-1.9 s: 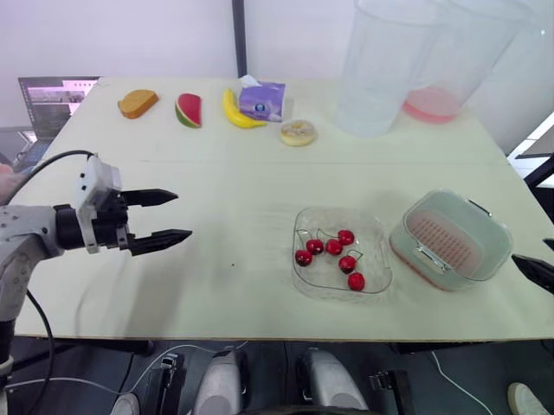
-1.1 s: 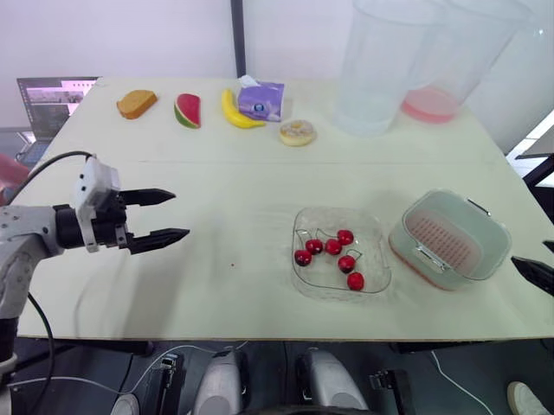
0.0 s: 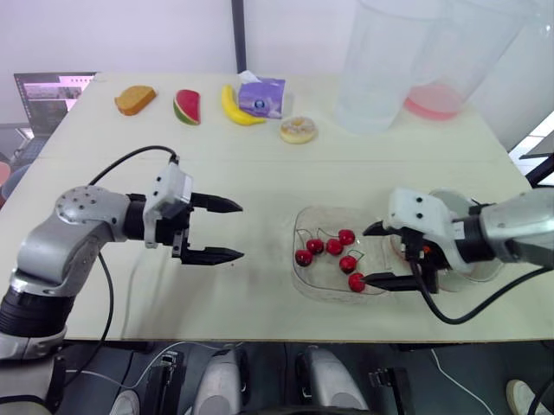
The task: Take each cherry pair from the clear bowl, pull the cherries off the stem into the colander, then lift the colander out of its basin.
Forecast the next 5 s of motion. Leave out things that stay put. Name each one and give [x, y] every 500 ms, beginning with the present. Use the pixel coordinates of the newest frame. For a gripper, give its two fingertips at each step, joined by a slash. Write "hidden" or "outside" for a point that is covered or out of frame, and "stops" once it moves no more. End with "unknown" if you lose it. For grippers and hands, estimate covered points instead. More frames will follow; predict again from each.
red cherry: [356, 281] [356, 281] [356, 281] [356, 281] [356, 281] [358, 282] [364, 284] [362, 280] [355, 262] [342, 255] [337, 254]
red cherry: [347, 264] [347, 264] [347, 264] [347, 264] [347, 264] [347, 265] [347, 269] [347, 267] [342, 245] [329, 238] [322, 240]
green forked cherry stem: [356, 257] [356, 257] [356, 257] [356, 257] [356, 257] [356, 257] hidden hidden hidden [342, 240] [334, 239]
left gripper: [243, 209]/[244, 254] [247, 210]/[248, 255] [246, 210]/[248, 254] [245, 210]/[248, 254] [245, 210]/[248, 254] [244, 210]/[247, 254] [242, 212]/[246, 255] [243, 210]/[246, 254] [249, 200]/[252, 244] [283, 187]/[282, 230] [337, 207]/[323, 241]
right gripper: [363, 233]/[359, 279] [350, 226]/[355, 268] [351, 221]/[349, 259] [354, 233]/[356, 265] [359, 242]/[363, 271] [362, 251]/[365, 278] [363, 267]/[364, 284] [361, 271]/[363, 280] [354, 253]/[356, 261] [341, 250]/[344, 257] [335, 249]/[337, 254]

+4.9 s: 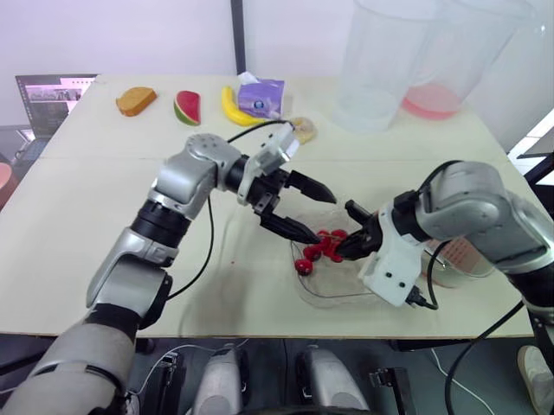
left gripper: [337, 202]/[321, 241] [337, 226]/[330, 240] [338, 231]/[336, 235] [340, 221]/[334, 236] [346, 224]/[334, 246] [345, 232]/[342, 240] [345, 230]/[342, 240] [345, 223]/[339, 241] [346, 217]/[338, 243] [344, 226]/[340, 237] [339, 225]/[337, 229]

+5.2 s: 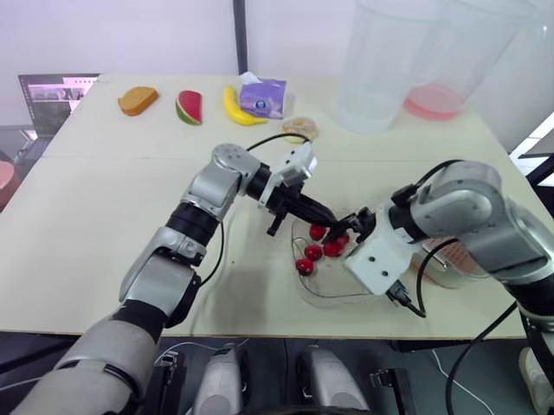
red cherry: [336, 247] [334, 220] [335, 206] [338, 208] [342, 208] [381, 192] [474, 203] hidden hidden hidden hidden
red cherry: [318, 231] [314, 211] [313, 201] [315, 204] [317, 204] [312, 196] [306, 194] [310, 197] [312, 198] [318, 206] [349, 225]
green forked cherry stem: [330, 227] [325, 202] [324, 190] [326, 192] [329, 191] [326, 184] [321, 181] [325, 184] stops
left gripper: [337, 221]/[335, 226] [332, 196]/[331, 200] [331, 182]/[329, 186] [333, 184]/[332, 188] [335, 184]/[333, 187] [329, 175]/[327, 178] [321, 172]/[320, 175] [325, 175]/[325, 177] stops
right gripper: [321, 242]/[345, 258] [348, 194]/[351, 232] [334, 191]/[320, 213] [336, 195]/[323, 216] [338, 199]/[329, 214] [376, 186]/[368, 196] [467, 200]/[459, 205] [380, 192]/[359, 213] [314, 193]/[289, 218] [319, 199]/[299, 213] [348, 219]/[334, 228]

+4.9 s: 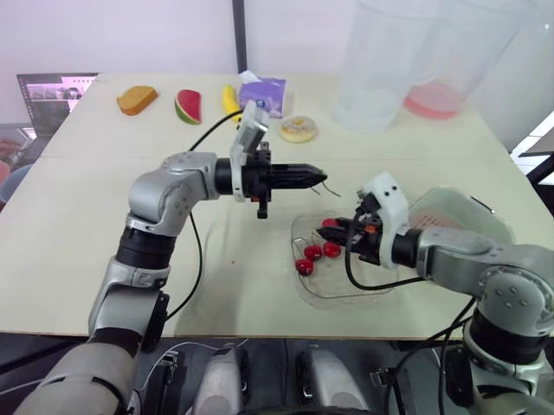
red cherry: [330, 227] [424, 219] [443, 236] hidden hidden hidden hidden hidden hidden hidden hidden
green forked cherry stem: [325, 187] [320, 190] [319, 198] [289, 215] [227, 218] [193, 217] stops
left gripper: [327, 176]/[326, 178] [322, 178]/[321, 181] [321, 187]/[320, 189] [291, 204]/[290, 208] [225, 210]/[230, 219] [187, 196]/[202, 219] [222, 214]/[223, 259] [241, 225]/[237, 274] [247, 223]/[245, 272] [249, 220]/[248, 269] [249, 220]/[248, 269]
right gripper: [330, 220]/[316, 230] [421, 215]/[407, 220] [462, 205]/[426, 214] [389, 218]/[369, 256] [367, 218]/[350, 261] [366, 214]/[348, 256] [383, 216]/[361, 254] [362, 220]/[344, 257] [347, 229]/[335, 258] [341, 234]/[335, 250] [340, 234]/[334, 251]

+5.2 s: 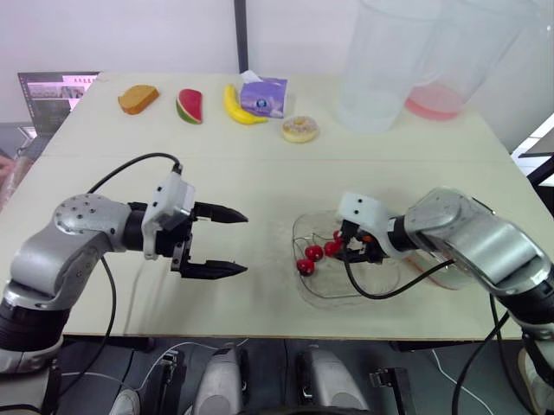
clear square bowl: [345, 259] [345, 259] [355, 262] stops
red cherry: [341, 238] [344, 239] [341, 238] [323, 231] [294, 222] [288, 223] [282, 224] [276, 227] [271, 228] [270, 224] [269, 214]
red cherry: [332, 250] [337, 248] [339, 247] [331, 239] [308, 230] [304, 228] [300, 227] [297, 227] [297, 227] [294, 224] [288, 220]
green forked cherry stem: [320, 239] [325, 239] [324, 238] [312, 224] [289, 207] [285, 204] [282, 202] [280, 201] stops
red cherry pair with stem: [308, 258] [308, 258] [318, 270] stops
left gripper: [248, 220]/[248, 269] [249, 219]/[248, 267] [251, 218]/[250, 265] [262, 199]/[259, 244] [280, 177]/[273, 214] [280, 184]/[275, 208] [280, 191]/[277, 202] [281, 196]/[279, 198] [283, 196]/[281, 199] stops
right gripper: [340, 233]/[333, 256] [338, 238]/[332, 258] [340, 240]/[336, 249] [331, 229]/[327, 240] [309, 216]/[307, 229] [306, 215]/[303, 227] [302, 213]/[298, 225] [300, 213]/[296, 225] [300, 213]/[295, 225] [300, 210]/[294, 226] [301, 206]/[293, 231]

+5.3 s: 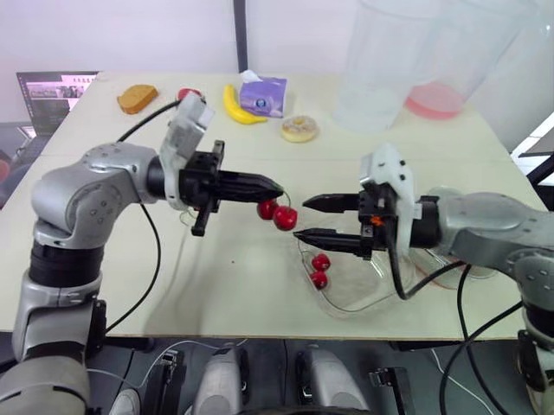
red cherry: [267, 208] [256, 199] [249, 193] [248, 193] [244, 193] [240, 192] [242, 191] [247, 190] [252, 190] stops
red cherry: [285, 218] [275, 205] [268, 196] [269, 194] [276, 212] [361, 198] [425, 214] [435, 247] hidden hidden hidden
green forked cherry stem: [282, 195] [271, 184] [264, 177] [264, 176] [261, 176] [259, 177] [261, 176] [266, 176] [271, 176] stops
left gripper: [284, 190]/[282, 193] [271, 178]/[270, 181] [263, 171]/[262, 174] [263, 172]/[262, 175] [261, 169]/[260, 172] [260, 168]/[259, 170] [261, 167]/[261, 170] [267, 166]/[266, 168] [272, 165]/[271, 168] stops
right gripper: [302, 204]/[293, 234] [287, 196]/[276, 223] [276, 189]/[264, 214] [272, 186]/[261, 204] [277, 206]/[267, 217] [360, 193]/[351, 201] [433, 188]/[408, 199] [384, 196]/[348, 214] [271, 186]/[244, 210] [260, 182]/[236, 200] [258, 184]/[242, 195]

